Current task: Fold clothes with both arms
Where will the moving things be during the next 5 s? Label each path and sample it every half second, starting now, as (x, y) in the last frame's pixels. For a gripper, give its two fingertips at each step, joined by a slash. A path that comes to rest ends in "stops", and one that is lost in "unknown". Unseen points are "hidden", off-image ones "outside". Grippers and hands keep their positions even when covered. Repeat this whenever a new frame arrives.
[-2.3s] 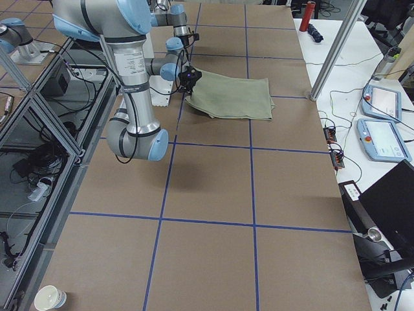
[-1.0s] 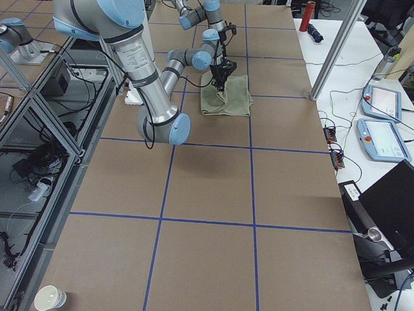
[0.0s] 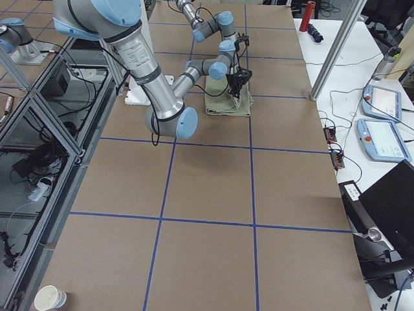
robot's left gripper: (239, 71)/(239, 72) (240, 71)/(240, 72) (245, 61)/(243, 66) stops
robot's right gripper: (238, 98)/(238, 98) (242, 97)/(239, 100) (238, 82)/(234, 92) (229, 91)/(227, 101) (244, 102)/(244, 111) (265, 106)/(266, 114) (257, 90)/(255, 99) (247, 96)/(244, 102) (247, 100)/(245, 104) (250, 103)/(250, 103) (253, 104)/(253, 104)

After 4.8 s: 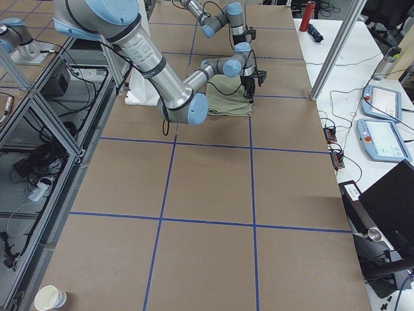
robot's left gripper: (244, 61)/(242, 67) (243, 63)/(242, 69) (242, 69)/(243, 75) (239, 75)/(240, 81) (240, 76)/(240, 83) (244, 76)/(244, 83) (256, 64)/(256, 72) (268, 28)/(265, 35) outside/(254, 0) outside outside
robot's right gripper: (252, 104)/(252, 104) (257, 100)/(256, 105) (266, 95)/(265, 104) (267, 95)/(267, 105) (267, 95)/(267, 105) (267, 96)/(266, 106) (268, 101)/(269, 112) (279, 127)/(287, 141) (256, 165)/(266, 183) (224, 187)/(228, 208) (224, 189)/(226, 211)

